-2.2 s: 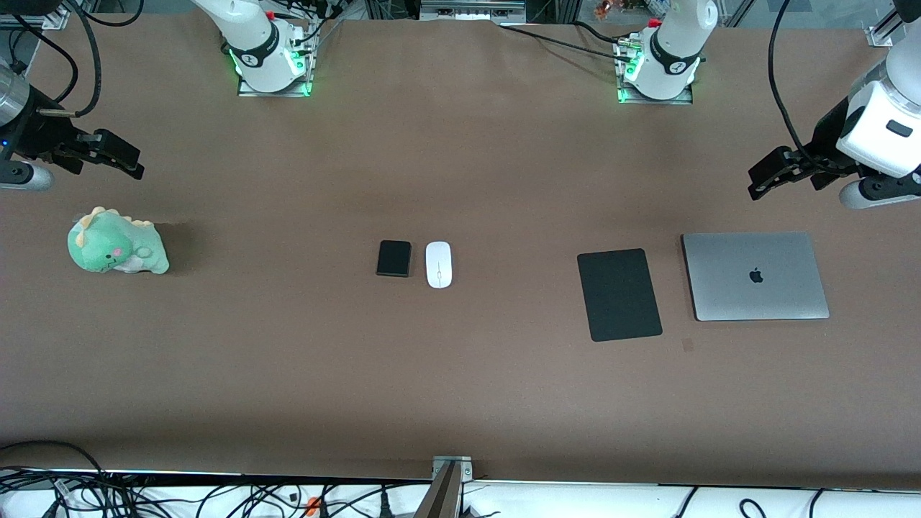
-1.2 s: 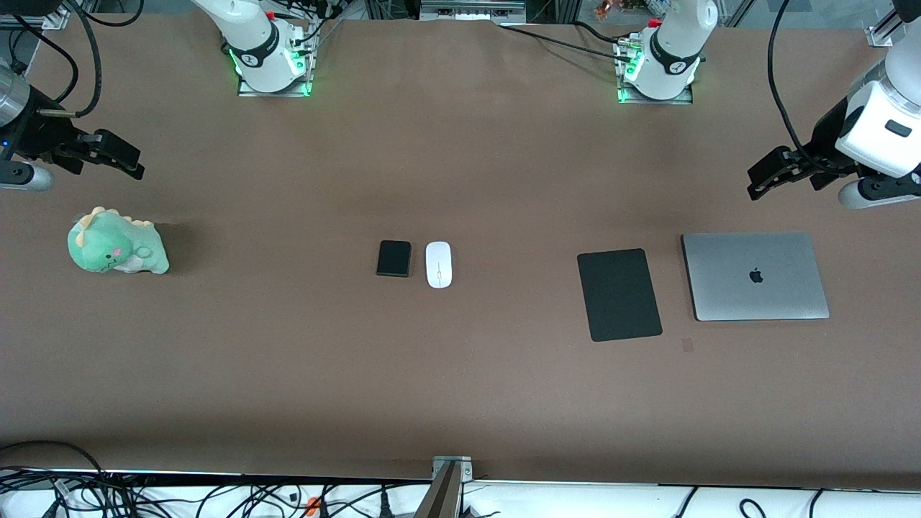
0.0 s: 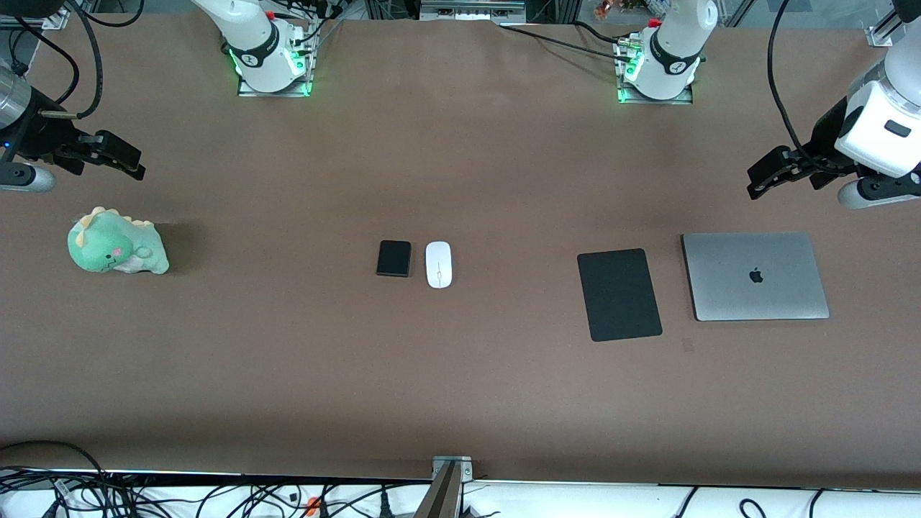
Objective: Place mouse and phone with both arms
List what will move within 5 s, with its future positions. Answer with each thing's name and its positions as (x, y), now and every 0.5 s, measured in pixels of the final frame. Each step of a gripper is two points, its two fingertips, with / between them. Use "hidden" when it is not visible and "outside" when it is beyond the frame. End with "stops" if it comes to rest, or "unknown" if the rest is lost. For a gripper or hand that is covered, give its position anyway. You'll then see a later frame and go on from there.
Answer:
robot's left gripper: (752, 193)/(809, 183) (753, 193)/(810, 183) (753, 193)/(810, 183) (745, 191)/(803, 183) (683, 195)/(740, 194) (655, 204)/(709, 205) (578, 214)/(626, 216) (488, 231)/(531, 228) (436, 238)/(475, 234) (425, 253)/(462, 249) (423, 260)/(451, 257)
robot's right gripper: (84, 170)/(140, 175) (85, 171)/(140, 175) (86, 171)/(141, 175) (102, 167)/(155, 172) (107, 167)/(160, 172) (128, 176)/(178, 179) (147, 198)/(194, 203) (151, 207)/(196, 212) (154, 215)/(199, 220) (157, 221)/(201, 227) (169, 230)/(212, 236)

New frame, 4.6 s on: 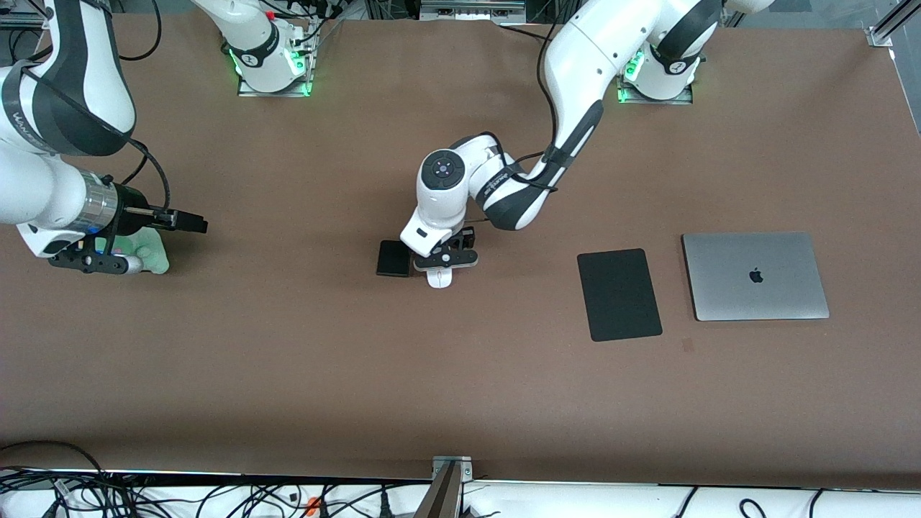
white computer mouse: (439, 265) (439, 265) (439, 265) (448, 278) (497, 305) (570, 310) (636, 291) (650, 283) (619, 289) stops
robot's left gripper: (422, 254)/(455, 251) (422, 261)/(451, 258) (425, 262)/(449, 259) (432, 270)/(456, 269) (478, 302)/(503, 299) (552, 309)/(578, 306) (629, 284)/(655, 285) (640, 277)/(665, 278) (606, 283)/(630, 285) (613, 291)/(649, 290) (648, 284)/(691, 282)
robot's right gripper: (160, 222)/(204, 227) (176, 231)/(218, 239) (187, 235)/(229, 243) (227, 244)/(269, 256) (276, 251)/(315, 263) (336, 257)/(374, 269) (371, 255)/(407, 263) (368, 256)/(405, 260) (373, 256)/(409, 259) (379, 258)/(414, 261) (380, 258)/(410, 260)

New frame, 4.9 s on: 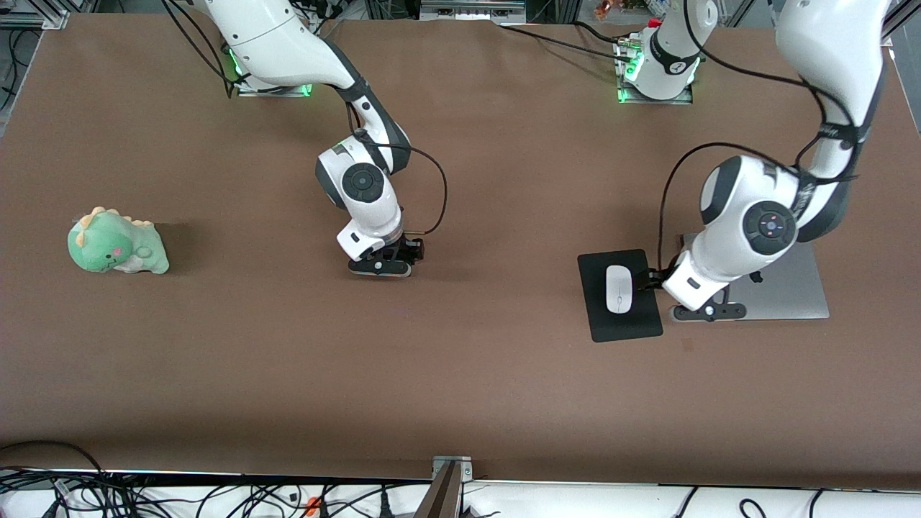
small black phone: (394, 259) (372, 266) (309, 272) (228, 269) (212, 264) stops
robot's left gripper: (640, 288)/(681, 287) (685, 253)/(735, 250) (725, 195)/(781, 191) (764, 171)/(823, 166) (750, 186)/(806, 182) (753, 187)/(811, 188) (753, 202)/(811, 205) stops
robot's right gripper: (381, 259)/(411, 261) (354, 261)/(386, 261) (286, 276)/(320, 273) (205, 267)/(238, 266) (197, 266)/(227, 267) (193, 262)/(228, 262) (180, 260)/(218, 259) (147, 240)/(189, 240) (106, 205)/(152, 204) (74, 188)/(124, 188) (67, 183)/(121, 185)

